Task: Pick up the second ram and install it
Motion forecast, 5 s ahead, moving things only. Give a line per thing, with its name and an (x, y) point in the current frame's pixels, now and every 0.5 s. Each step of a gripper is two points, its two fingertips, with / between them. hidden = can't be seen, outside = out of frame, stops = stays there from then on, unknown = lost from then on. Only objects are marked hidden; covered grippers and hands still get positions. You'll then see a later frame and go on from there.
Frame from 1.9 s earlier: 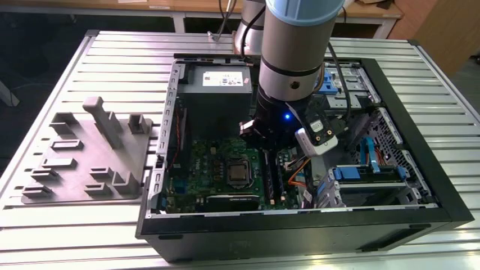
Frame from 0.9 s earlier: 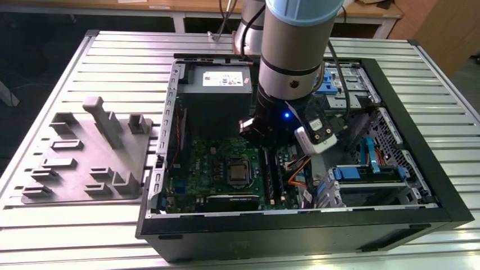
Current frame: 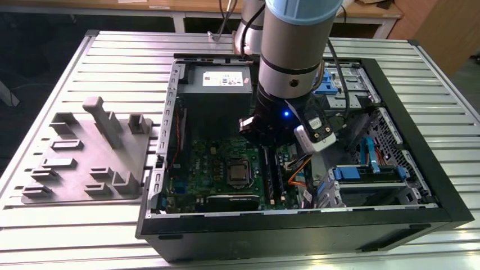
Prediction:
gripper: (271, 156)/(271, 156) (273, 156)/(272, 156) (272, 150)/(272, 150) (273, 146)/(272, 146) (273, 143)/(273, 143) stops

